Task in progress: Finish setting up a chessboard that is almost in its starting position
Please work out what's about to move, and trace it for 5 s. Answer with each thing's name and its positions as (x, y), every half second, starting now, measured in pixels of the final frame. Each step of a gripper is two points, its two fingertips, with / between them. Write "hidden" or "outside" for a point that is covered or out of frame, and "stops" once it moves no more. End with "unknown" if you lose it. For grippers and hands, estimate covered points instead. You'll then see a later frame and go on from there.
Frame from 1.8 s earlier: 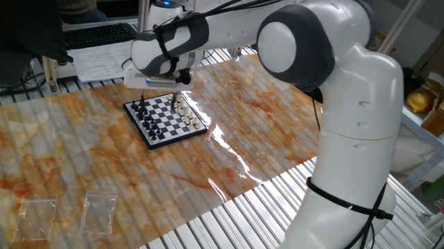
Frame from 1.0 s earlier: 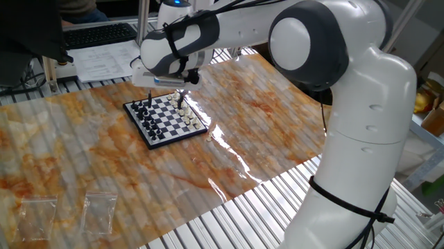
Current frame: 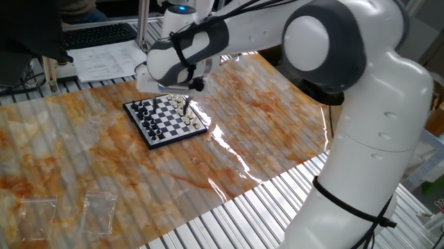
gripper: (182, 113)/(156, 112) (196, 119)/(170, 119) (205, 121)/(180, 123) (210, 124)/(186, 126) (210, 124)/(185, 125) (211, 124)/(187, 124) (218, 127)/(194, 129) (219, 128)/(195, 130) (224, 132)/(201, 134) stops

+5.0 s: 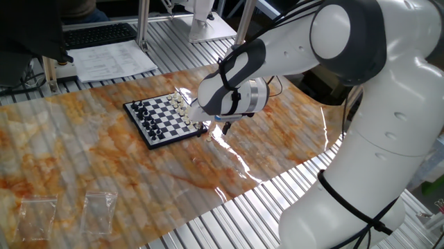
white chess piece: (209, 137) (209, 137) (209, 137) (209, 137) (209, 137) (209, 137) (209, 137) (209, 137) (210, 136) (210, 133) (209, 125)
gripper: (222, 134)/(200, 136) (222, 134)/(200, 137) (221, 135)/(200, 138) (221, 134)/(199, 137) (221, 133)/(199, 135) (221, 133)/(199, 135) (221, 133)/(199, 135) (221, 133)/(199, 135) (212, 132)/(212, 132) (212, 132)/(212, 132) (211, 124)/(211, 124)

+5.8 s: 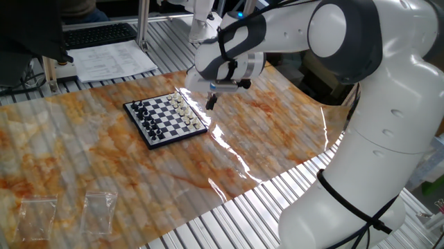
white chess piece: (207, 113) (206, 109) (204, 106) (204, 105) (201, 102) (199, 100) (194, 99) (189, 98) (188, 98) stops
gripper: (209, 109)/(209, 109) (207, 104)/(207, 104) (205, 101)/(205, 101) (205, 102)/(205, 102) (203, 99)/(203, 99) (200, 96)/(200, 96) (194, 94)/(194, 94) (190, 93)/(190, 93) (188, 94)/(188, 94) stops

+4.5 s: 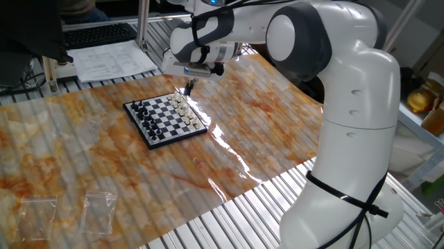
white chess piece: (187, 100) (186, 101) (186, 103) (185, 104) (185, 106) stops

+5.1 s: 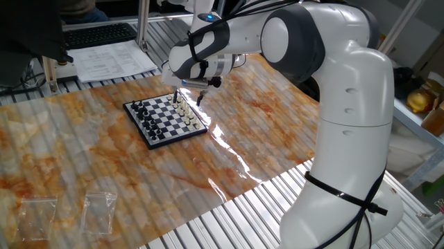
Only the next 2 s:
gripper: (186, 103)/(186, 103) (195, 105)/(177, 103) (198, 103)/(175, 100) stops

